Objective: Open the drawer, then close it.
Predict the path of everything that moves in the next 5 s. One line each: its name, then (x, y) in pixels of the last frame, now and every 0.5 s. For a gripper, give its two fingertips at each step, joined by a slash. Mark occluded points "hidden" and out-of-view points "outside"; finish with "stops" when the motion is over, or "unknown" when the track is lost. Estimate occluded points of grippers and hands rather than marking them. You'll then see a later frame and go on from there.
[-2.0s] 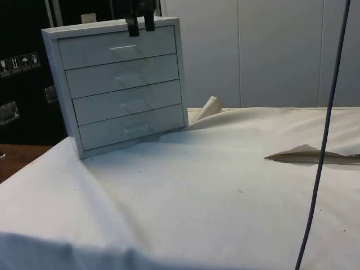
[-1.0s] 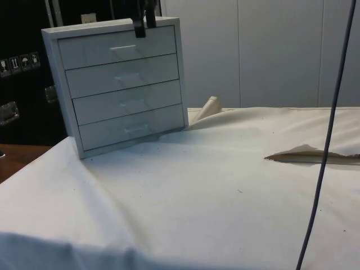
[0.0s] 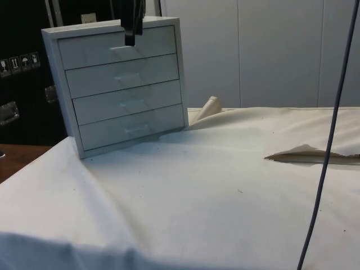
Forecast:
black robot gripper: (130, 44)/(138, 34) (130, 44)/(134, 33) (129, 46)/(131, 34) (127, 50)/(128, 37) (124, 55)/(123, 41) (127, 59)/(122, 43) (128, 61)/(122, 44) (128, 64)/(122, 48) (125, 62)/(122, 53) (123, 58)/(122, 53) (123, 57)/(123, 53)

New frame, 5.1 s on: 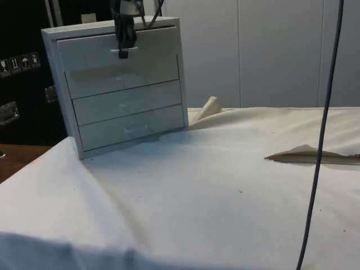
white top drawer: (119, 49) (120, 48) (121, 48) (123, 47) (126, 50) (128, 52) (128, 53) (131, 53) (133, 52) stops
black robot gripper: (123, 57)/(123, 53) (125, 57)/(124, 53) (126, 56)/(125, 52) (129, 55)/(128, 51) (133, 59)/(132, 55) (137, 61)/(135, 57) (136, 63)/(134, 59) (143, 61)/(141, 58) (147, 61)/(144, 57) (148, 63)/(146, 59) (148, 65)/(146, 61)

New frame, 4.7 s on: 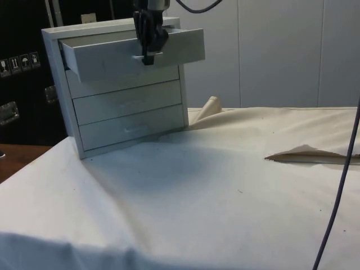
white top drawer: (134, 54) (134, 55) (133, 63) (131, 69) (131, 69) (131, 69) (131, 69) (131, 69) (131, 67) (130, 63) (129, 58)
black robot gripper: (148, 64)/(146, 60) (148, 65)/(145, 61) (158, 72)/(147, 58) (168, 82)/(151, 61) (177, 104)/(159, 80) (168, 104)/(151, 76) (158, 99)/(149, 82) (151, 90)/(149, 86) (147, 79)/(146, 76) (143, 67)/(142, 63) (140, 54)/(139, 51)

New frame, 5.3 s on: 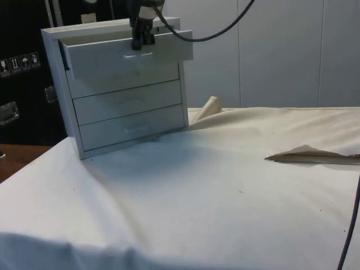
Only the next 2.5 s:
white top drawer: (127, 54) (123, 49) (120, 48) stops
black robot gripper: (137, 49)/(136, 46) (129, 43)/(128, 40) (123, 39)/(122, 37) (122, 31)/(121, 28) (129, 27)/(128, 24) (138, 34)/(137, 31)

